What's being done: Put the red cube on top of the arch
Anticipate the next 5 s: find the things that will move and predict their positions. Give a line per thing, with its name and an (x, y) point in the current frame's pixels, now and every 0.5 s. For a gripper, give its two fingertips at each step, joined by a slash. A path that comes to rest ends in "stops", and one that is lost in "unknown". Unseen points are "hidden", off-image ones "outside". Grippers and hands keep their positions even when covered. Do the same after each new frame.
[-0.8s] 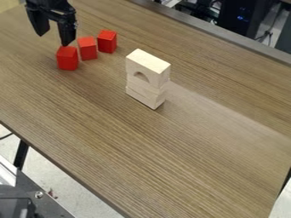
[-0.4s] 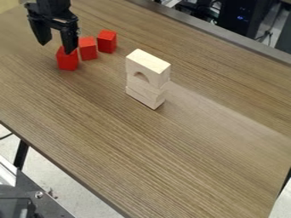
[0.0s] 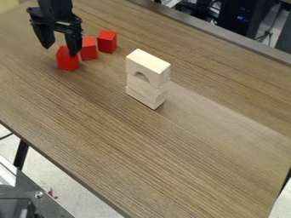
red cube: (67, 58) (67, 58) (66, 57) (78, 27) (93, 10) (108, 10) (113, 16) (120, 25) (128, 31) (136, 35) (139, 40)
black robot gripper: (49, 47)/(74, 56) (52, 53)/(76, 61) (55, 60)/(75, 67) (68, 29)/(86, 37) (83, 11)/(100, 20) (96, 11)/(114, 20) (101, 18)/(119, 26) (108, 26)/(127, 35) (116, 32)/(135, 41) (123, 37)/(143, 47) (125, 43)/(146, 52)

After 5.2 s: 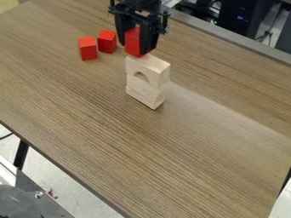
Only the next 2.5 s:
red cube: (139, 41) (138, 45) (139, 46) stops
black robot gripper: (126, 44)/(146, 53) (125, 48)/(145, 57) (126, 49)/(146, 59) (125, 50)/(148, 62) (125, 52)/(151, 65) (124, 53)/(153, 67)

